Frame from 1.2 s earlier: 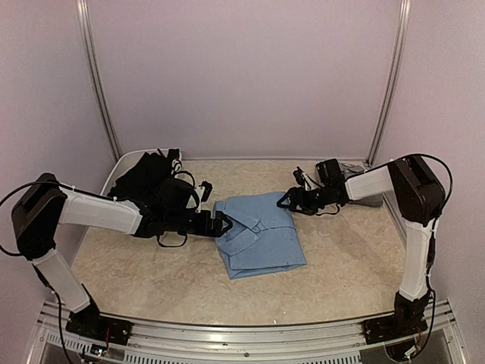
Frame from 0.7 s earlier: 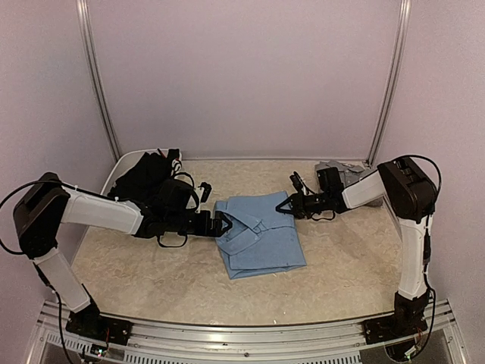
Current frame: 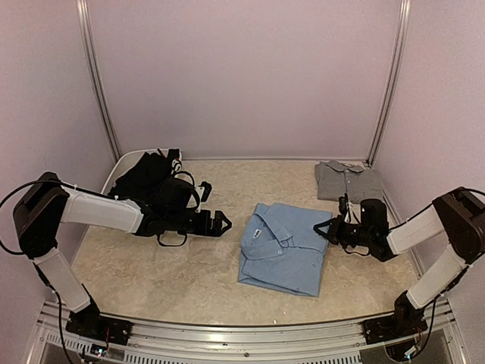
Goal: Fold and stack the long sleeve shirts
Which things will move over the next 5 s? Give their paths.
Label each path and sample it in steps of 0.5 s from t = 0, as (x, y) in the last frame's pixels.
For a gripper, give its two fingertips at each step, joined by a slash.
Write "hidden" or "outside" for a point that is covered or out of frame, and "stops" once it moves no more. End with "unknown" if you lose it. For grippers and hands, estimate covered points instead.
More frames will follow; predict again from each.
folded light blue shirt: (284, 247) (305, 235) (295, 232) (290, 233) (289, 233) (289, 233) (289, 233) (288, 233) (281, 235) (275, 235) (280, 220)
robot's left gripper: (207, 223)/(230, 225) (215, 221)/(240, 224) (221, 222)/(246, 225) (223, 222)/(248, 226) (227, 223)/(252, 227) (241, 237)/(264, 238) (247, 248)/(266, 247) (246, 250)/(266, 250) (235, 242)/(255, 242) (233, 241)/(253, 241) (228, 237)/(249, 237)
robot's right gripper: (314, 228)/(314, 228) (339, 221)/(339, 221) (328, 224)/(329, 229) (320, 228)/(328, 242) (331, 222)/(349, 236) (325, 205)/(344, 213) (320, 213)/(334, 220) (316, 214)/(325, 221) (305, 225)/(308, 233) (295, 230)/(298, 236) (300, 221)/(300, 222)

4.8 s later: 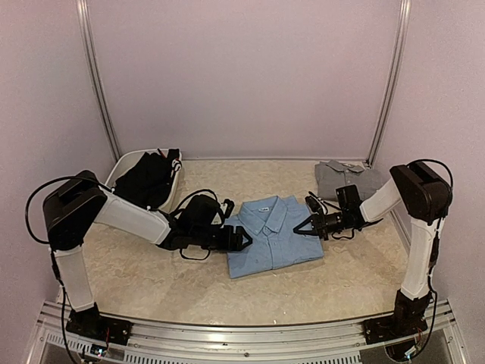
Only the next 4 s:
folded light blue shirt: (273, 235) (293, 191) (326, 174) (344, 178) (349, 181) stops
robot's left gripper: (231, 241)/(251, 241) (219, 217)/(240, 217) (217, 218)/(238, 219) (221, 226)/(242, 228) (223, 226)/(245, 228) (219, 226)/(242, 228) (185, 194)/(215, 196) (139, 157)/(168, 152) (120, 148)/(147, 144)
robot's right gripper: (295, 231)/(295, 231) (310, 176)/(310, 176) (344, 159)/(344, 159) (369, 173)/(370, 173) (374, 180)/(383, 185) (387, 169)/(398, 173) (373, 154)/(396, 158) (365, 148)/(390, 150) (357, 152)/(382, 150)

